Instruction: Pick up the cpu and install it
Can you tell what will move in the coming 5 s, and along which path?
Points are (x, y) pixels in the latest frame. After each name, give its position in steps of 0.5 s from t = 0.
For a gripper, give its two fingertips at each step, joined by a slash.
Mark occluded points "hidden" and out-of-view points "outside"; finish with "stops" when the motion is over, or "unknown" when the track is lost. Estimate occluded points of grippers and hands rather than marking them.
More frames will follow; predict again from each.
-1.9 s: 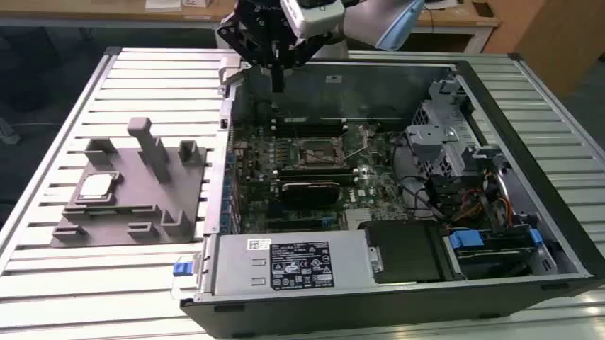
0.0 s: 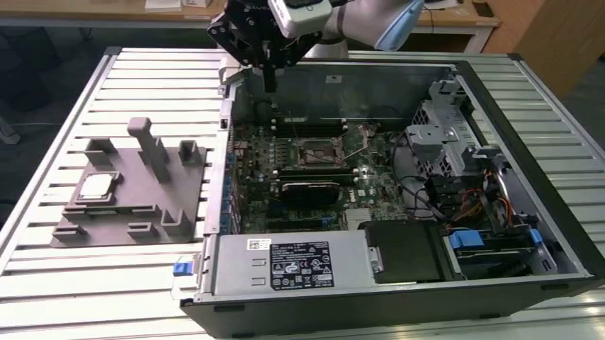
gripper: (272, 89)/(271, 89) (263, 89)/(262, 89) (252, 89)/(252, 89) (243, 89)/(242, 89) (231, 89)/(230, 89) (220, 89)/(219, 89) (210, 89)/(209, 89) (200, 89)/(200, 89) (191, 89)/(191, 89) (182, 89)/(181, 89) (172, 89)/(172, 89)

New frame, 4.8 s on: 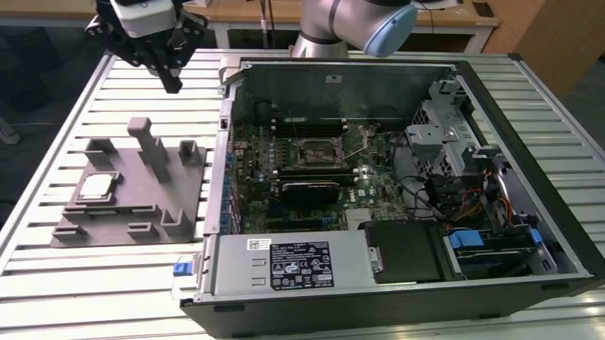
gripper: (176, 89)/(176, 89) (166, 89)/(166, 89) (156, 89)/(156, 89) (145, 90)/(145, 90) (136, 91)/(136, 91) (129, 93)/(129, 93) (122, 95)/(122, 95) (116, 96)/(115, 96) (110, 98)/(110, 98) (106, 101)/(105, 101) (102, 106)/(102, 106)

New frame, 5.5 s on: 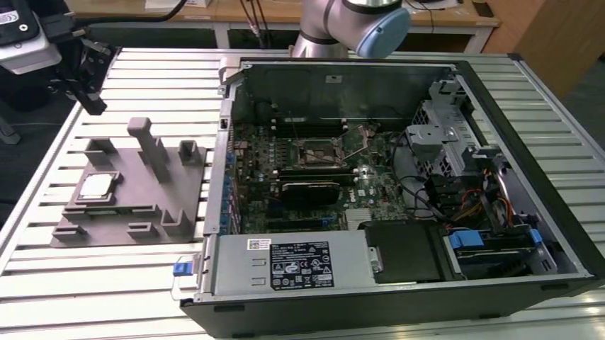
gripper: (100, 110)/(100, 110) (99, 115)/(98, 115) (97, 119)/(97, 119) (97, 124)/(96, 124) (97, 128)/(97, 128) (97, 132)/(97, 132) (96, 132)/(96, 132) (96, 132)/(96, 132) (95, 133)/(95, 133) (94, 135)/(93, 135) (93, 139)/(93, 139)

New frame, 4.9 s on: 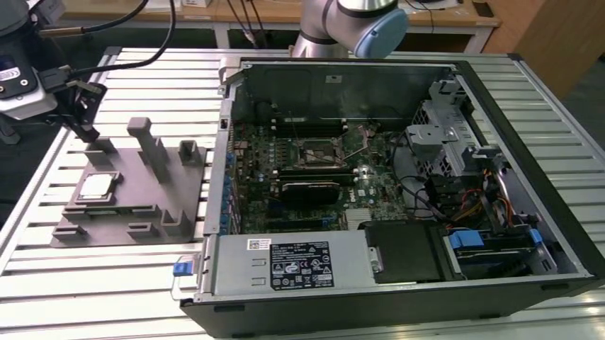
gripper: (94, 138)/(93, 138) (94, 141)/(93, 141) (95, 144)/(94, 144) (96, 146)/(95, 146) (96, 149)/(95, 149) (95, 151)/(95, 151) (95, 154)/(94, 154) (95, 157)/(95, 157) (95, 160)/(95, 160) (96, 163)/(95, 163) (95, 166)/(95, 166)

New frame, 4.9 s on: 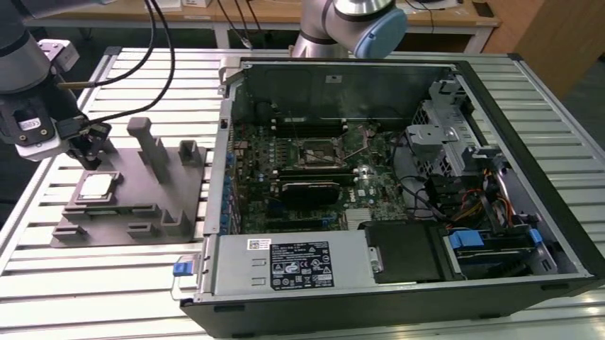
gripper: (95, 166)/(95, 166) (94, 168)/(94, 168) (94, 171)/(94, 171) (94, 175)/(93, 175) (95, 178)/(95, 178) (96, 181)/(96, 181) (97, 182)/(97, 182) (97, 183)/(97, 183) (97, 183)/(96, 183) stops

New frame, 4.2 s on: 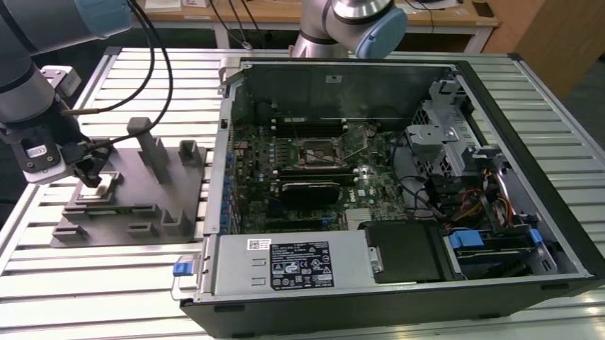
gripper: (97, 183)/(96, 183) (97, 183)/(96, 183) (103, 183)/(90, 183) (108, 183)/(84, 182) (113, 182)/(77, 181) (113, 183)/(78, 182) stops

